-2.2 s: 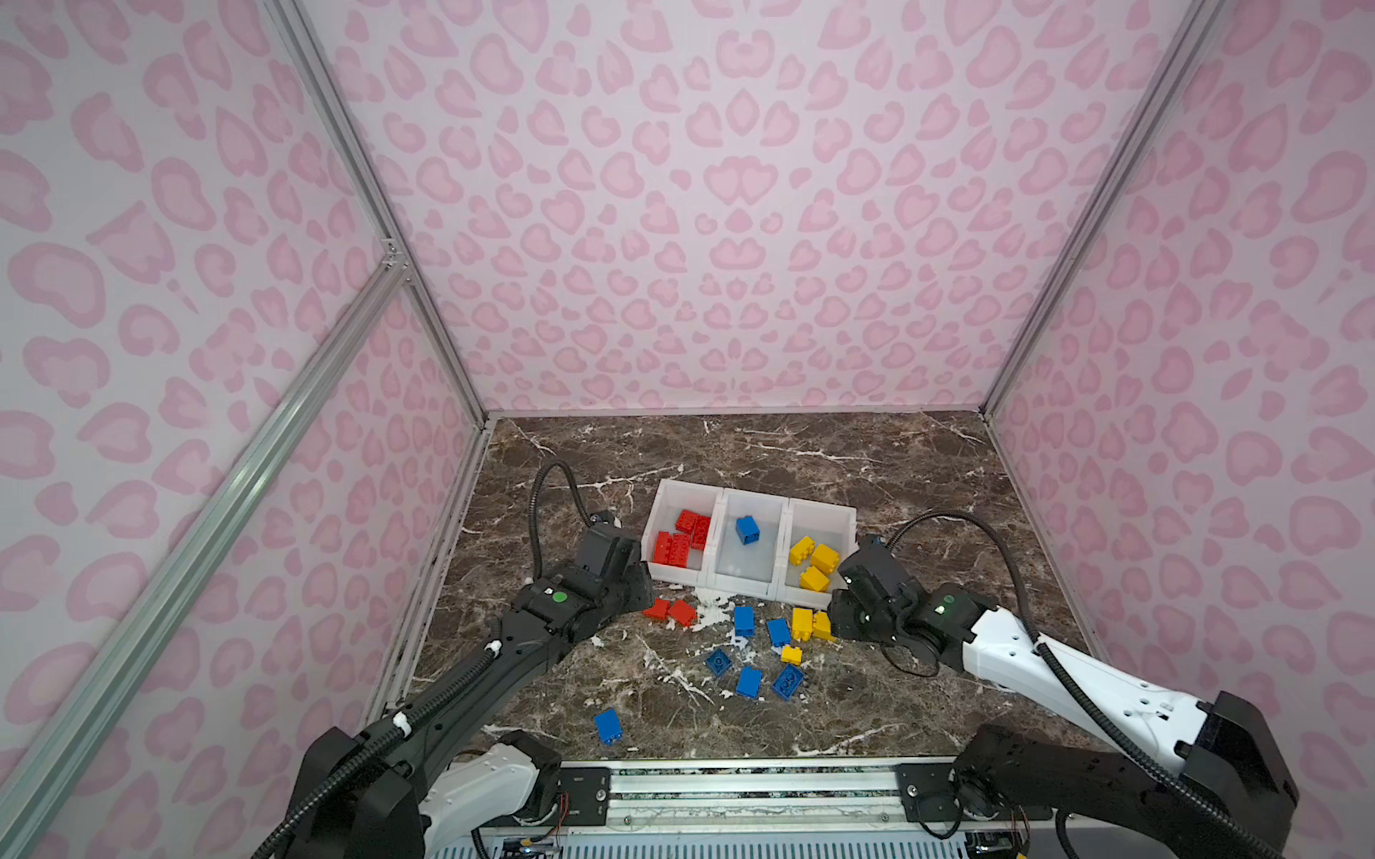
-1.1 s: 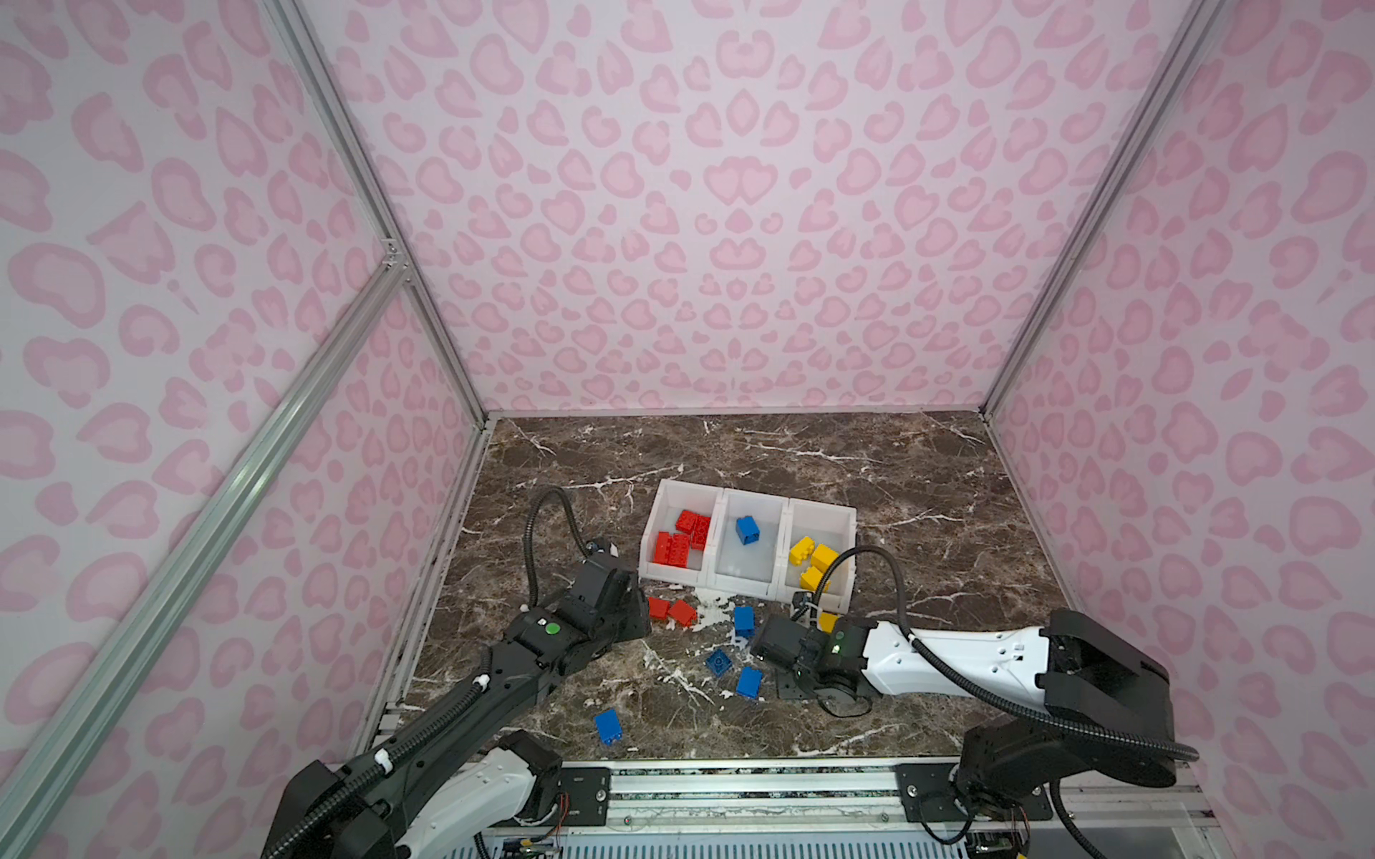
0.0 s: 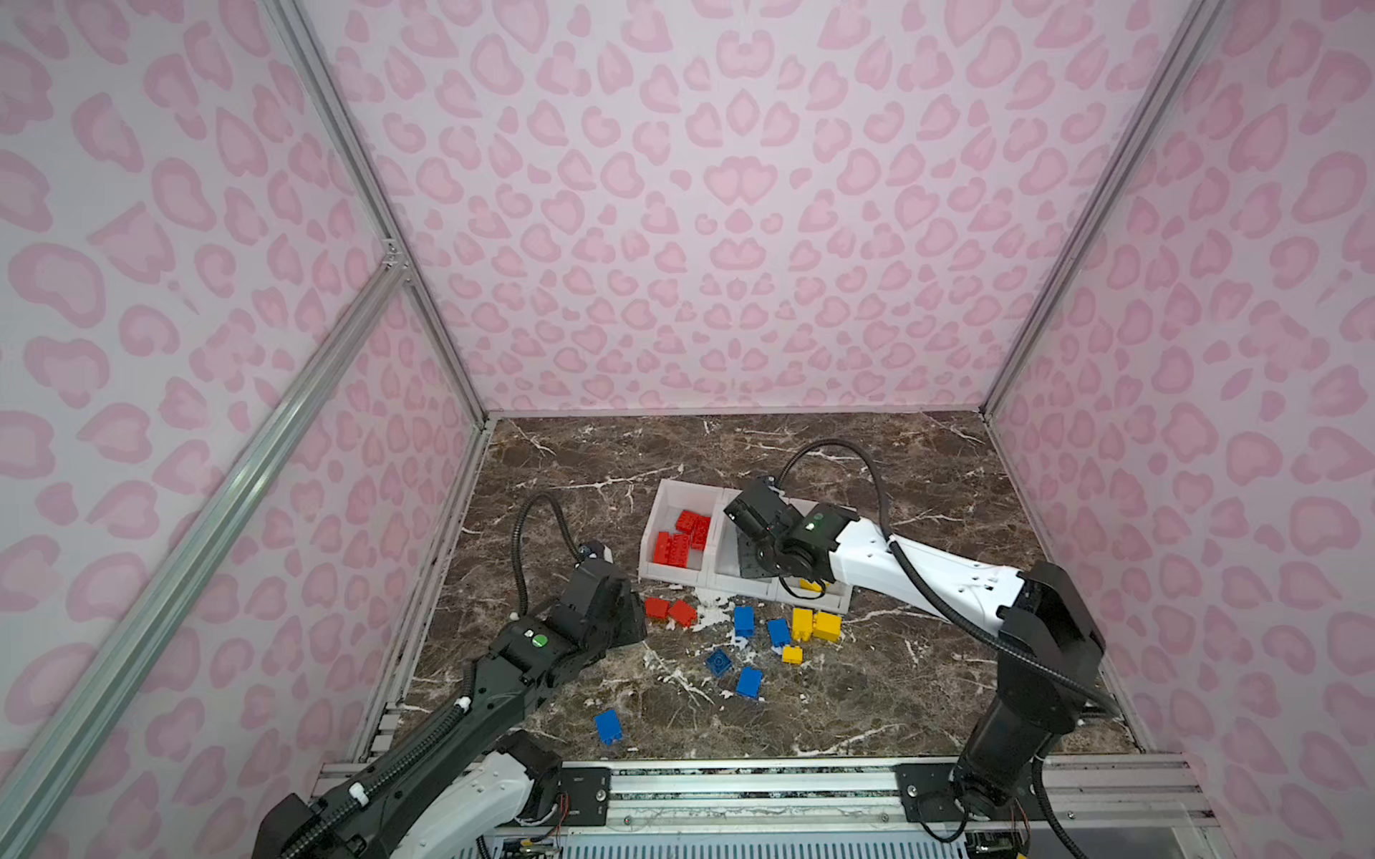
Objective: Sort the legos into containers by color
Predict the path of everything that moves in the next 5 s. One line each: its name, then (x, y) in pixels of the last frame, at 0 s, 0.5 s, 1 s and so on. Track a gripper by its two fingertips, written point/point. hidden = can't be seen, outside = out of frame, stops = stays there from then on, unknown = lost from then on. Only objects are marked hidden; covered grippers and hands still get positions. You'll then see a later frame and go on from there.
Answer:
blue lego brick: hidden (733, 565) hidden hidden hidden (761, 552) (761, 552) (761, 552) (761, 552) (761, 552) hidden
robot's left gripper: (613, 610)/(642, 605) (610, 616)/(640, 610) (610, 616)/(640, 610) (609, 621)/(639, 615) (627, 629)/(657, 627) (683, 638)/(712, 646) (709, 647)/(735, 665) (714, 649)/(732, 663) (721, 642)/(736, 653) (738, 607)/(752, 617) (741, 529)/(760, 540)
robot's right gripper: (749, 557)/(765, 556) (736, 552)/(765, 548) (741, 549)/(772, 546) (745, 552)/(775, 549) (763, 558)/(795, 556) (794, 574)/(827, 576) (809, 582)/(841, 585) (811, 584)/(843, 588) (818, 585)/(850, 589) (824, 583)/(856, 587) (835, 591)/(868, 597)

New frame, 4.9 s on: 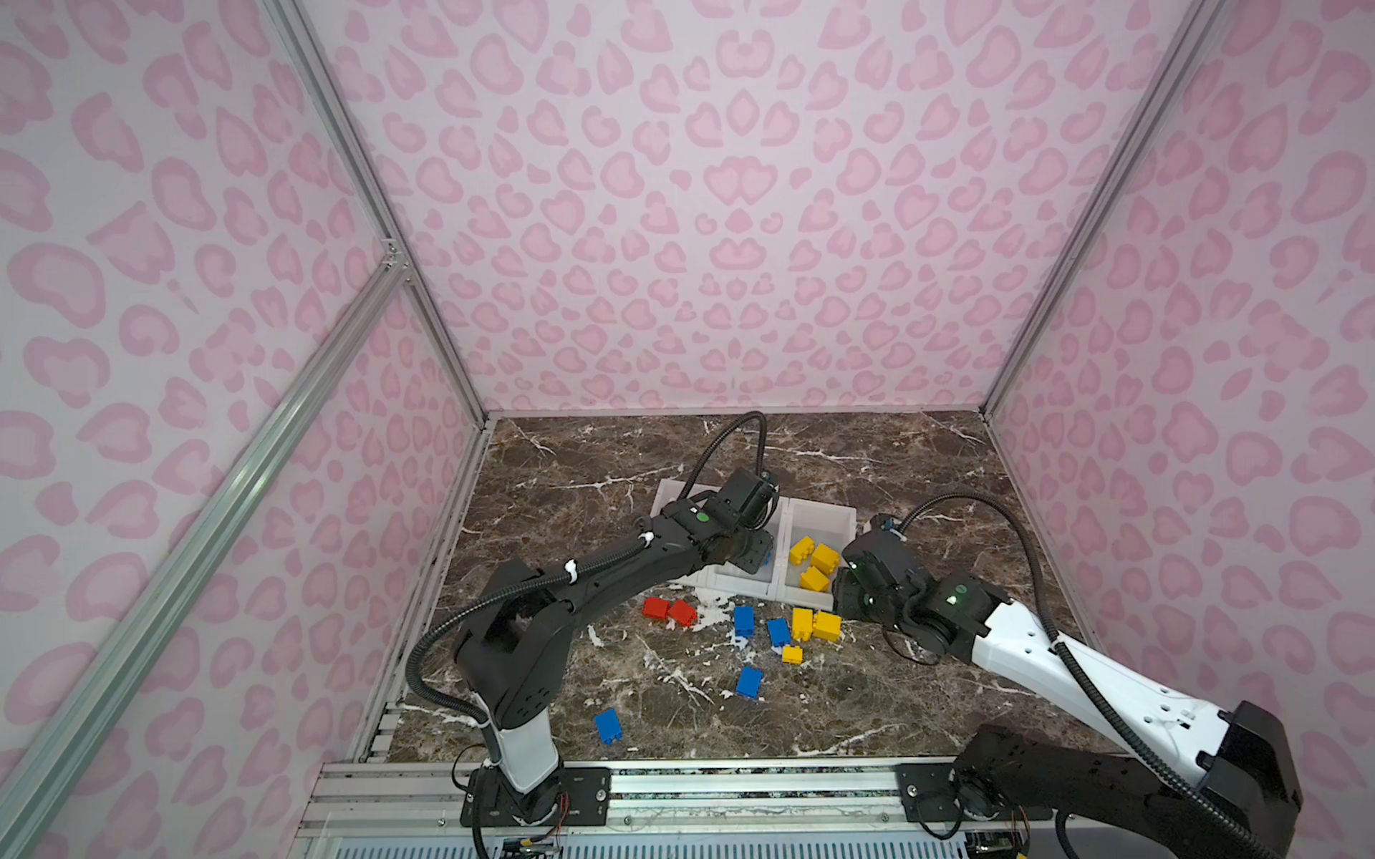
yellow lego brick: (827, 627) (827, 627) (827, 627) (827, 627) hidden hidden hidden hidden hidden hidden (824, 540)
robot's left gripper: (744, 535)/(759, 543) (732, 526)/(755, 538) (700, 556)/(726, 566) (680, 580)/(707, 587) (675, 595)/(701, 600) stops
robot's right gripper: (833, 587)/(866, 592) (841, 595)/(874, 602) (838, 603)/(871, 609) (827, 612)/(860, 617) (815, 619)/(847, 625) (820, 623)/(851, 629) (817, 624)/(848, 628) (823, 622)/(845, 625) (815, 562)/(837, 565) (810, 529)/(837, 531) (816, 524)/(850, 527)

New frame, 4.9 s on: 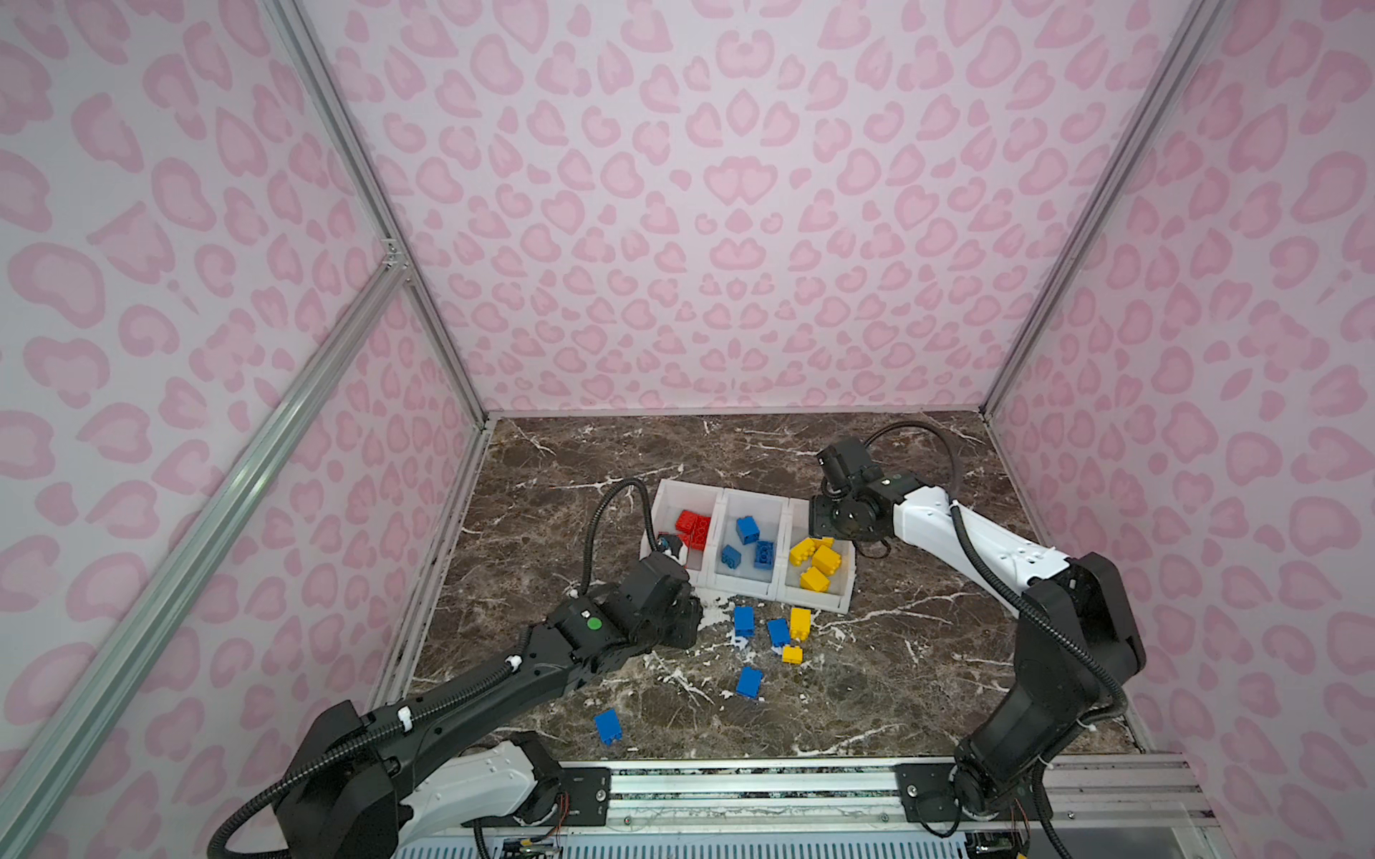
blue lego brick: (743, 621) (743, 621) (743, 621) hidden hidden hidden hidden hidden hidden hidden (737, 550)
robot's left gripper: (673, 605)/(701, 610) (674, 607)/(701, 612) (686, 609)/(716, 616) (720, 610)/(754, 621) (735, 609)/(765, 619) (741, 614)/(755, 618) (740, 600)/(756, 604) (748, 533)/(763, 538) (734, 534)/(759, 542) (720, 544)/(747, 551) (684, 558)/(713, 562)
robot's right gripper: (812, 523)/(847, 526) (822, 529)/(858, 532) (832, 540)/(868, 544) (848, 558)/(885, 563) (852, 566)/(890, 571) (853, 567)/(891, 573) (855, 567)/(893, 573) (857, 572)/(894, 578) (860, 576)/(897, 583) stops

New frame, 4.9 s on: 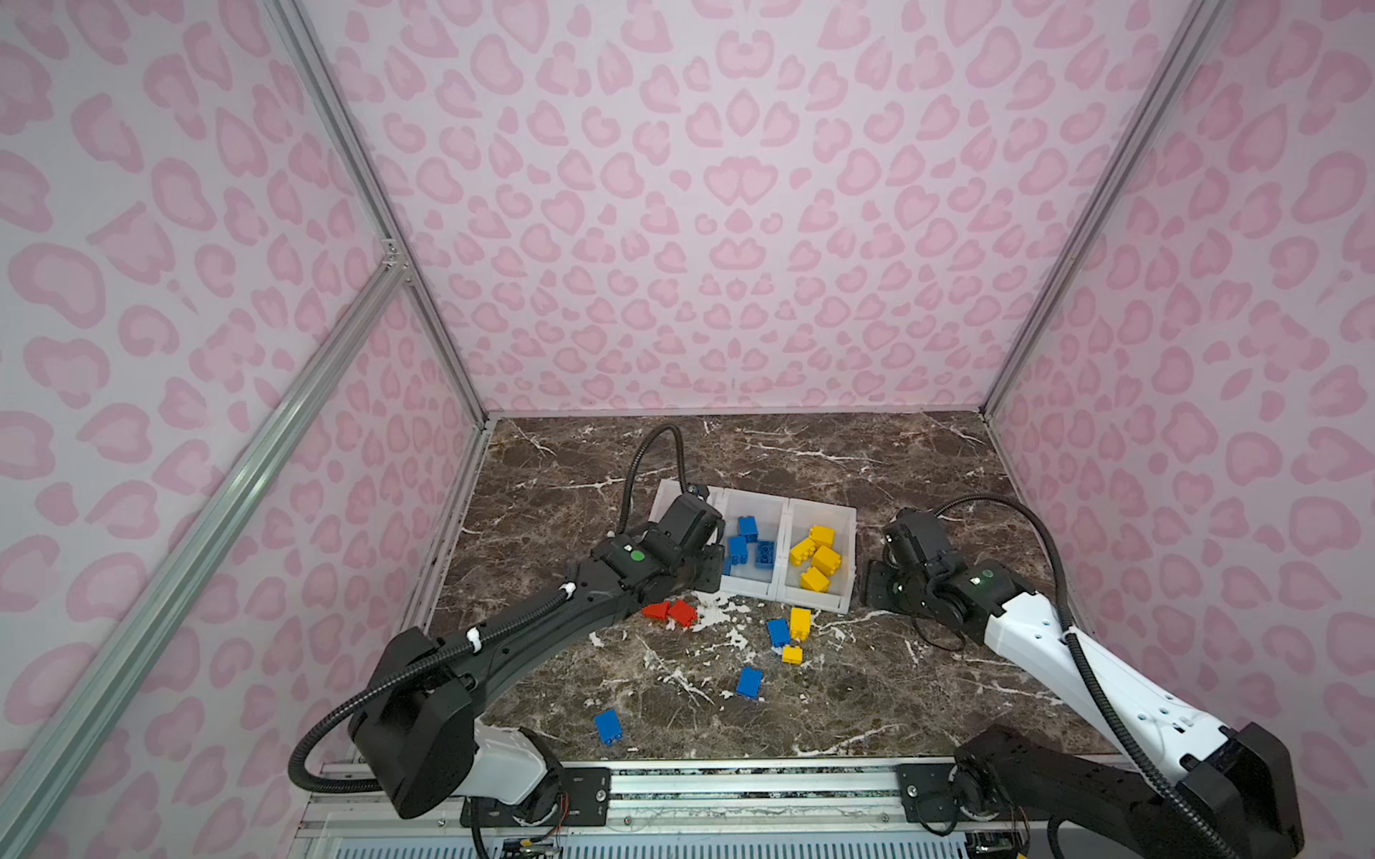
blue lego brick: (608, 726) (608, 726) (608, 726) hidden hidden hidden hidden hidden hidden (767, 533) (767, 533)
robot's left gripper: (691, 554)/(719, 559) (634, 606)/(666, 605) (594, 684)/(630, 675) (593, 727)/(627, 713) (607, 722)/(624, 715) (645, 662)/(662, 659) (738, 530)/(753, 531) (756, 514)/(779, 517) (743, 520)/(769, 524) (695, 546)/(722, 549) (653, 585)/(682, 586)
robot's right gripper: (858, 583)/(895, 591) (847, 589)/(884, 595) (841, 594)/(877, 600) (837, 595)/(873, 601) (837, 597)/(873, 603) (838, 597)/(874, 603) (842, 596)/(878, 603) (847, 605)/(883, 613) (848, 608)/(884, 616) (832, 614)/(868, 619) (792, 613)/(827, 616)

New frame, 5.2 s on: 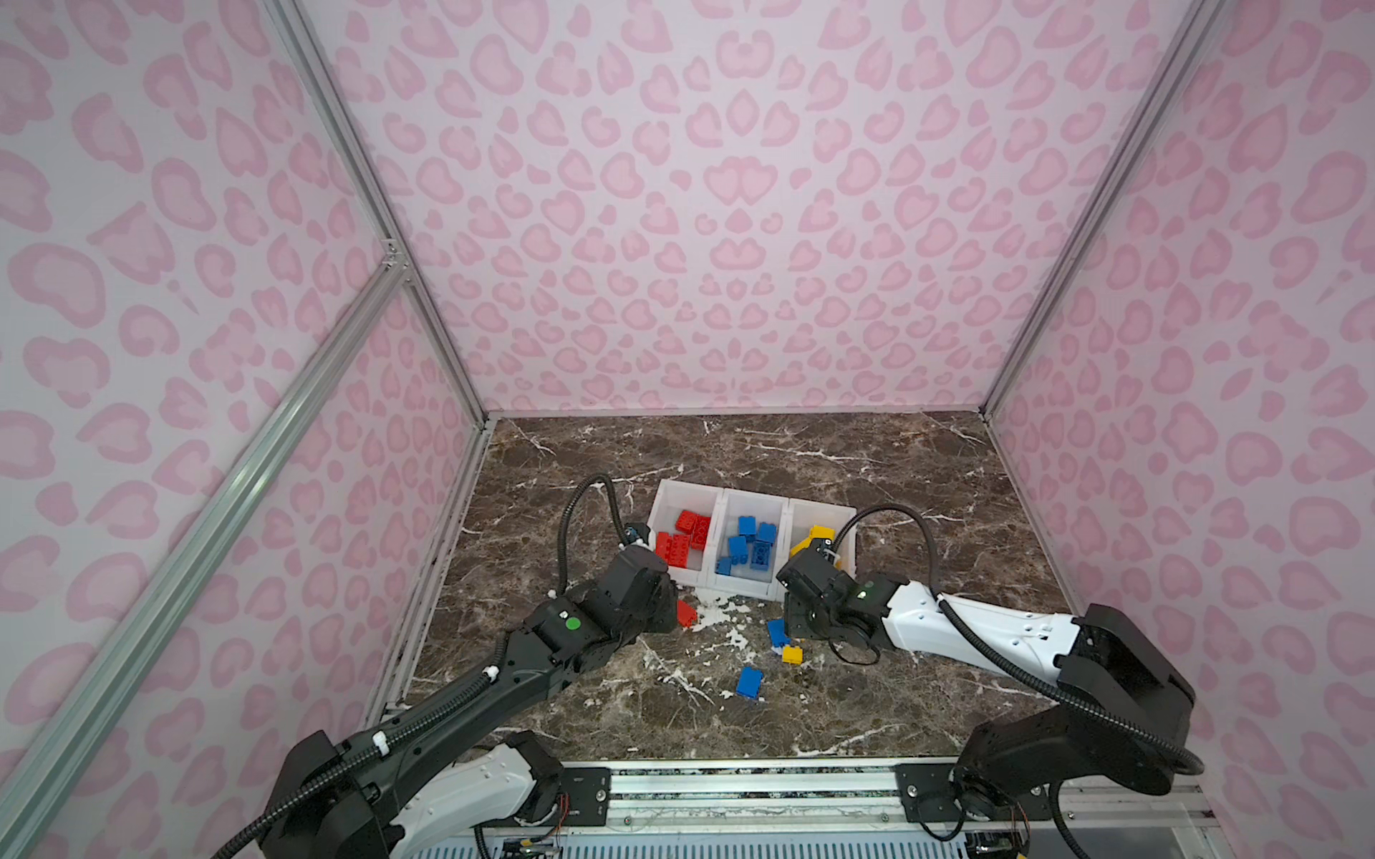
robot's right gripper: (788, 616)/(821, 619) (789, 620)/(812, 622) (793, 622)/(809, 624) (795, 606)/(810, 607) (817, 546)/(833, 548) (803, 550)/(825, 552) (799, 548)/(826, 551) (795, 554)/(822, 557) (802, 567)/(830, 571) (815, 580)/(843, 584) (818, 584)/(847, 589)

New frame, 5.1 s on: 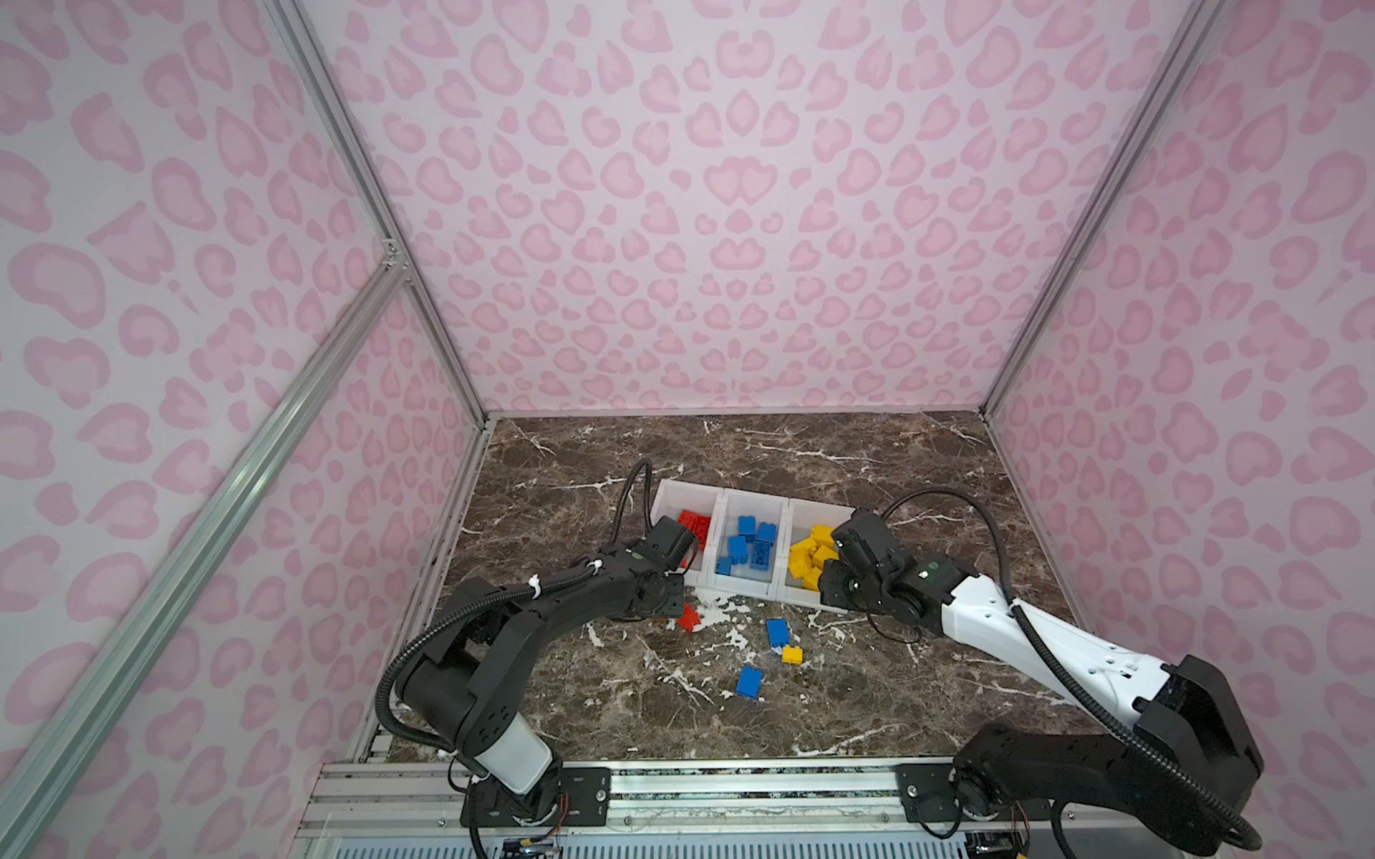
robot's left gripper: (645, 597)/(674, 597) (643, 599)/(664, 599) (650, 588)/(672, 587) (676, 537)/(697, 538) (675, 539)/(703, 540) (666, 545)/(695, 546) (641, 573)/(671, 570) (629, 596)/(659, 590) stops
robot's right gripper: (818, 584)/(847, 588) (819, 585)/(848, 590) (821, 585)/(850, 590) (826, 586)/(855, 592) (830, 592)/(859, 599) (829, 594)/(858, 600) (797, 615)/(826, 616) (760, 622)/(788, 620) (757, 631)/(776, 629) (758, 626)/(773, 624) (739, 551)/(754, 549)

